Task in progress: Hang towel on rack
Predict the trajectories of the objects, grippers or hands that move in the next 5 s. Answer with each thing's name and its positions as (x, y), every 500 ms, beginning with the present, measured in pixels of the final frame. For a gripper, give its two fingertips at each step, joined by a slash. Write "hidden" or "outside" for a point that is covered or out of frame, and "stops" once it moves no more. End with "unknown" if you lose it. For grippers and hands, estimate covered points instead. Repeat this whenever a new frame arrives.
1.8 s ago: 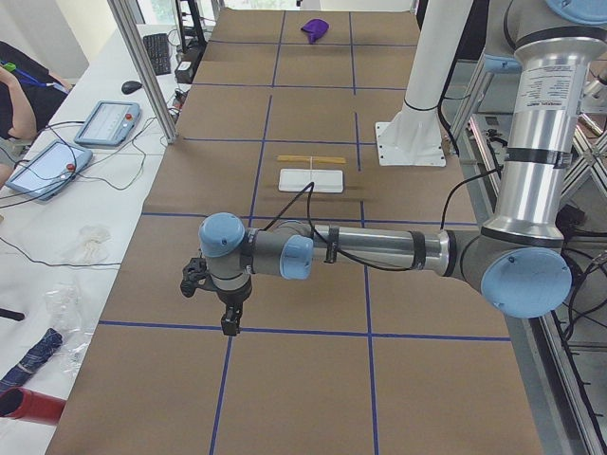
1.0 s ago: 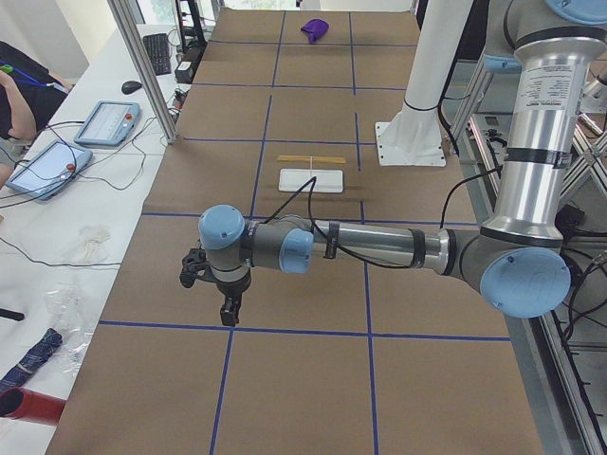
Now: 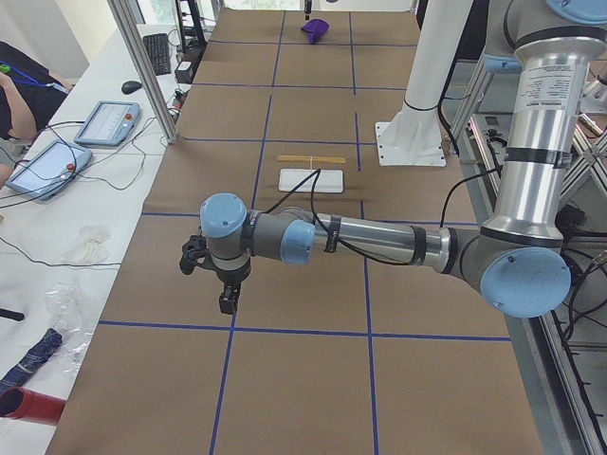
purple towel: (315, 29) (315, 29) (315, 30) (315, 30) (316, 31) (315, 30) (308, 21) (294, 14) (279, 27) (263, 40) (271, 52)
robot's left gripper: (233, 309)/(243, 277) (233, 309)/(243, 277) (233, 308)/(243, 277) (233, 308)/(243, 276) (234, 306)/(244, 275) (234, 304)/(244, 272) (229, 291)/(241, 260) (209, 253)/(225, 225) (204, 207)/(215, 180) (219, 170)/(223, 143) (249, 128)/(248, 102)
robot's right gripper: (310, 26)/(310, 20) (314, 30)/(308, 23) (321, 34)/(312, 29) (325, 36)/(315, 31) (325, 37)/(317, 33) (321, 36)/(319, 35) (315, 24)/(313, 24) (297, 12)/(296, 11) (279, 19)/(278, 18) (270, 42)/(270, 42) (279, 63)/(278, 63)

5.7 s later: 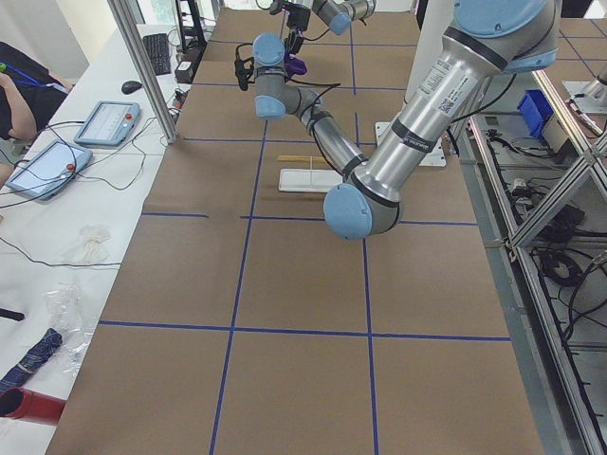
purple towel: (288, 67) (291, 67) (294, 68) (295, 69) (295, 70) (296, 70) (296, 70) (296, 71) (296, 71) (296, 71) (287, 88)
robot's left gripper: (273, 101)/(269, 76) (278, 92)/(273, 68) (278, 91)/(273, 68) (278, 87)/(273, 64) (278, 84)/(274, 62) (278, 83)/(275, 64) (280, 82)/(277, 66) (281, 82)/(278, 66) (281, 79)/(279, 66) (281, 74)/(280, 71) (280, 73)/(280, 72)
robot's right gripper: (289, 67)/(288, 67) (294, 67)/(292, 67) (296, 67)/(295, 67) (297, 70)/(296, 70) stops

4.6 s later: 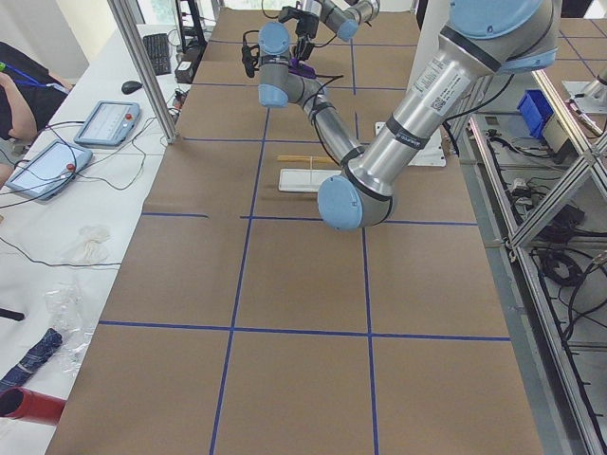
purple towel: (296, 71) (285, 91) (275, 111) (272, 115) (278, 105) (281, 109) (284, 114) (293, 125) (306, 140) (313, 153) (311, 164)
robot's left gripper: (281, 74)/(280, 71) (280, 73)/(280, 72) (279, 70)/(278, 69) (277, 60)/(277, 59) (276, 46)/(276, 45) (277, 42)/(277, 42) (276, 56)/(276, 56) (299, 73)/(299, 73) (309, 101)/(309, 100) (303, 137)/(303, 137) (296, 161)/(296, 161)
robot's right gripper: (299, 74)/(298, 74) (300, 73)/(298, 74) (303, 72)/(297, 74) (308, 68)/(302, 68) (292, 53)/(291, 49) (284, 35)/(283, 26) (288, 22)/(286, 12) (299, 13)/(297, 3) (304, 11)/(302, 1) stops

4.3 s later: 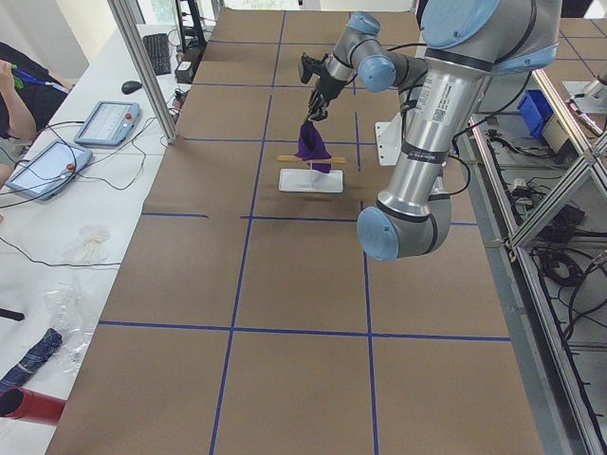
purple towel: (314, 149) (312, 159) (309, 170) stops
robot's left gripper: (307, 123)/(307, 123) (299, 154)/(299, 154) (293, 170)/(293, 169) (288, 180)/(289, 174) (266, 187)/(274, 176) (237, 225)/(250, 205) (236, 296)/(246, 266) (249, 323)/(256, 289) stops

